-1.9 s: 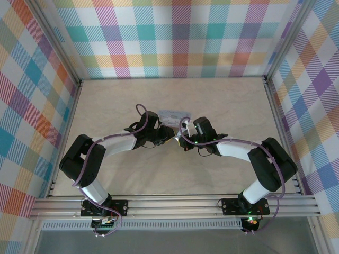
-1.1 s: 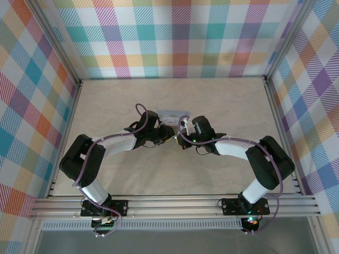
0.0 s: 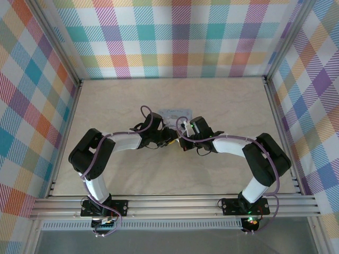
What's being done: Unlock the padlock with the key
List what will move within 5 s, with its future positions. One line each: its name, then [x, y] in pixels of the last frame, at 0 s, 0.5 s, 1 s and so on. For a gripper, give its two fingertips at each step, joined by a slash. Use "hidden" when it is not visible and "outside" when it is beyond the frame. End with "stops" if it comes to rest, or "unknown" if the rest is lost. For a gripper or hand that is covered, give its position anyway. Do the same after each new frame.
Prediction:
robot's left gripper: [176, 139]/[178, 138] [172, 139]/[178, 135] [168, 136]/[174, 130] [160, 141]/[165, 134] [159, 141]/[162, 134] [166, 144]/[168, 137] [168, 145]/[170, 139] [169, 144]/[170, 140] stops
robot's right gripper: [180, 143]/[180, 142] [179, 142]/[179, 142] [178, 143]/[178, 143] [176, 144]/[176, 144] [175, 145]/[175, 145] [175, 145]/[175, 145] [174, 145]/[174, 145] [173, 145]/[173, 145] [173, 143]/[175, 145] [177, 138]/[182, 140] [181, 129]/[195, 127]

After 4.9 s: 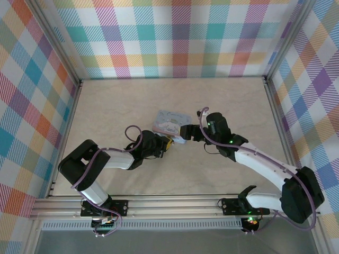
robot's right gripper: [181, 129]/[192, 129] [186, 133]/[201, 124] [182, 141]/[193, 125] [179, 153]/[182, 135] [175, 151]/[176, 140] [174, 149]/[175, 142] [172, 147]/[173, 142] [172, 145]/[172, 143] stops

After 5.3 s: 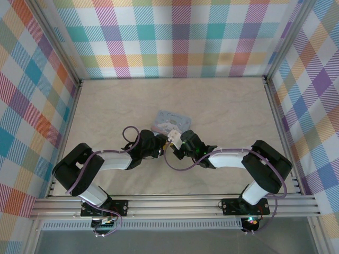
light blue cartoon tin box: [171, 127] [171, 127] [171, 127] [173, 127] [175, 128] [179, 129] [180, 129] [180, 129] [179, 128] [178, 125] [177, 124]
small blue padlock: [169, 142] [170, 141] [171, 141] [174, 141] [179, 142] [185, 144] [187, 145] [185, 146] [185, 145] [183, 142] [183, 141]
small silver key: hidden hidden hidden [179, 144] [182, 145] [188, 148] [189, 150] [186, 151] [185, 150] [183, 147] [182, 146]
robot's left gripper: [167, 145]/[169, 139] [158, 144]/[160, 135] [142, 137]/[146, 124] [147, 130]/[155, 117] [157, 134]/[163, 125] [161, 141]/[167, 133] [161, 141]/[168, 134] [157, 134]/[164, 126] [162, 136]/[168, 128] [158, 138]/[166, 130] [157, 134]/[166, 127]
robot's right gripper: [172, 143]/[172, 143] [173, 143]/[173, 143] [176, 144]/[176, 144] [179, 144]/[179, 144] [184, 145]/[184, 145] [190, 149]/[190, 149] [191, 149]/[193, 149] [190, 145]/[198, 144] [183, 137]/[194, 137] [183, 131]/[193, 130] [182, 136]/[189, 137]

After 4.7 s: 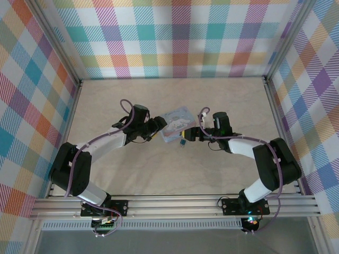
robot's left gripper: [157, 133]/[166, 125] [157, 135]/[166, 128] [157, 136]/[166, 129] [158, 136]/[166, 129] [158, 137]/[166, 129] [158, 137]/[166, 129] [158, 137]/[167, 129] [160, 137]/[168, 129] [162, 139]/[170, 131] [163, 138]/[171, 132] [164, 138]/[172, 132]
robot's right gripper: [183, 133]/[191, 132] [182, 136]/[188, 137] [180, 135]/[185, 136] [179, 135]/[183, 136] [179, 136]/[182, 136] [181, 137]/[181, 137] [181, 137]/[181, 137] [182, 136]/[182, 136] [183, 135]/[184, 136] stops

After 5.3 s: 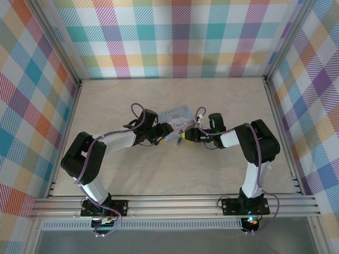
small blue padlock: [180, 139] [180, 139] [180, 138] [178, 137] [178, 136] [179, 135] [182, 133] [185, 132] [189, 130] [195, 131] [201, 132]
small silver key: [178, 143] [178, 143] [178, 143] [176, 142] [176, 141] [178, 139] [180, 138] [183, 137] [186, 134] [192, 135] [198, 137]
robot's left gripper: [165, 138]/[172, 132] [165, 138]/[172, 132] [165, 138]/[172, 132] [166, 138]/[173, 132] [167, 139]/[175, 133] [167, 139]/[174, 133] [167, 139]/[174, 133] [164, 133]/[173, 128] [161, 133]/[171, 127] [150, 130]/[164, 125] [140, 128]/[156, 123]
robot's right gripper: [182, 135]/[184, 136] [182, 136]/[184, 136] [181, 136]/[183, 136] [180, 134]/[182, 134] [180, 133]/[180, 133] [182, 132]/[182, 132] [186, 130]/[186, 130] [189, 129]/[189, 129] [193, 126]/[193, 126] [199, 123]/[199, 123] [205, 140]/[205, 140]

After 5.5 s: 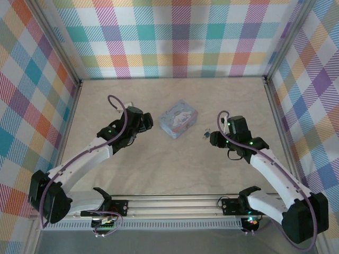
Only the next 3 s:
robot's left gripper: [127, 123]/[146, 117] [98, 125]/[119, 118] [96, 133]/[116, 128] [103, 131]/[123, 128] [109, 128]/[128, 127] [111, 127]/[129, 127] [108, 125]/[126, 124]
robot's right gripper: [212, 137]/[220, 137] [222, 129]/[241, 129] [223, 131]/[242, 131] [221, 126]/[239, 125] [223, 122]/[240, 121] stops

